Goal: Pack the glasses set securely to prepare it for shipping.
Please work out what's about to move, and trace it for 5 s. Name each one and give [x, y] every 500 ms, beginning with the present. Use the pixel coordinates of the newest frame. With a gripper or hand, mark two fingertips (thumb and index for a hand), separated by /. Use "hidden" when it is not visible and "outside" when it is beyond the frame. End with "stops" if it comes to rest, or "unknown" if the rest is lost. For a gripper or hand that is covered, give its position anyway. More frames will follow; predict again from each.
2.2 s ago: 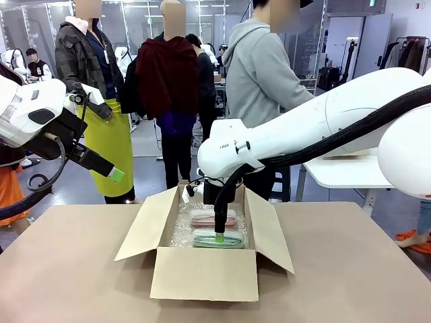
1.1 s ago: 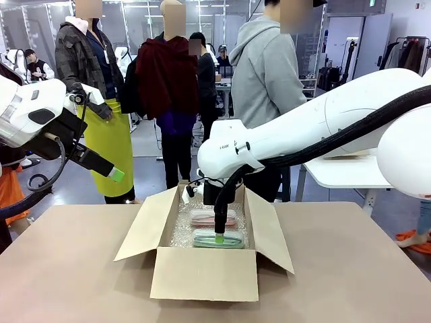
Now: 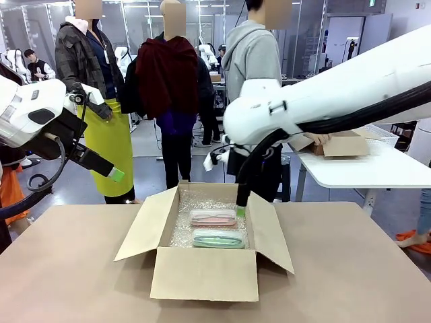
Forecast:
hand on the left: [331, 136]/[327, 141] [325, 138]/[326, 146] [319, 141]/[325, 151] stops
robot's left gripper: [121, 178]/[101, 165] [121, 178]/[101, 165] [121, 178]/[101, 165] [121, 178]/[102, 166] [121, 177]/[101, 166] [104, 174]/[85, 184] [106, 193]/[94, 213] [124, 213]/[114, 235] [136, 216]/[127, 238] [143, 229]/[141, 233] [134, 224]/[134, 228]
robot's right gripper: [244, 201]/[239, 215] [301, 197]/[289, 208] [349, 198]/[326, 206] [353, 196]/[328, 204] stops

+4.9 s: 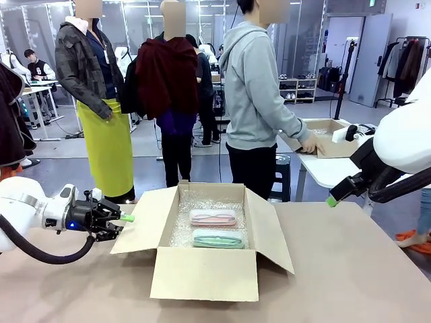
cardboard box with glasses cases: [205, 240] [205, 240] [206, 240] [201, 240] [175, 239] [132, 242] [85, 244] [69, 244] stops
green glasses case: [218, 239] [219, 239] [220, 240] [216, 239] [192, 239] [155, 241] [108, 243] [91, 242] stops
pink glasses case: [213, 217] [213, 217] [214, 218] [211, 218] [189, 217] [157, 218] [115, 221] [99, 220] stops
empty cardboard box lined with bubble wrap: [325, 139] [325, 139] [325, 139] [325, 139] [325, 139] [325, 139] [325, 139] [323, 137] [318, 137] [310, 114] [272, 122]
hand on the left: [319, 143]/[325, 154] [319, 143]/[325, 154] [319, 143]/[325, 154] [319, 143]/[325, 154] [319, 143]/[325, 154] [319, 143]/[326, 154] [318, 142]/[324, 153] [312, 141]/[318, 153] [302, 137]/[308, 151] [281, 116]/[291, 127] [243, 120]/[252, 132]
robot's left gripper: [136, 226]/[135, 228] [134, 223]/[134, 223] [135, 222]/[135, 222] [134, 222]/[134, 222] [105, 219]/[105, 220] [63, 221]/[63, 221] [11, 222]/[11, 223] outside outside outside outside

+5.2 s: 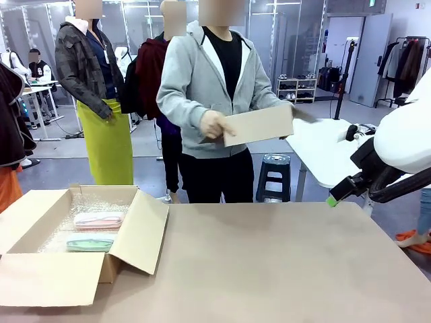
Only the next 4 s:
empty cardboard box lined with bubble wrap: [257, 125] [246, 156] [219, 204] [207, 233] [205, 248] stops
hand on the left: [228, 122]/[236, 135] [180, 141]/[170, 164] [180, 159]/[171, 165] [175, 175]/[167, 176] [166, 190]/[158, 193] [170, 190]/[163, 196] [193, 188]/[188, 195] [237, 178]/[231, 185] [260, 169]/[254, 175]
hand on the right: [286, 124]/[281, 139] [275, 139]/[284, 148] [253, 166]/[261, 173] [241, 180]/[250, 187] [237, 187]/[246, 194] [253, 185]/[257, 193] [270, 176]/[270, 182] [271, 164]/[271, 170] outside
robot's left gripper: outside outside outside [34, 136]/[29, 148] [52, 165]/[51, 156] [49, 195]/[50, 178] [48, 189]/[49, 173] stops

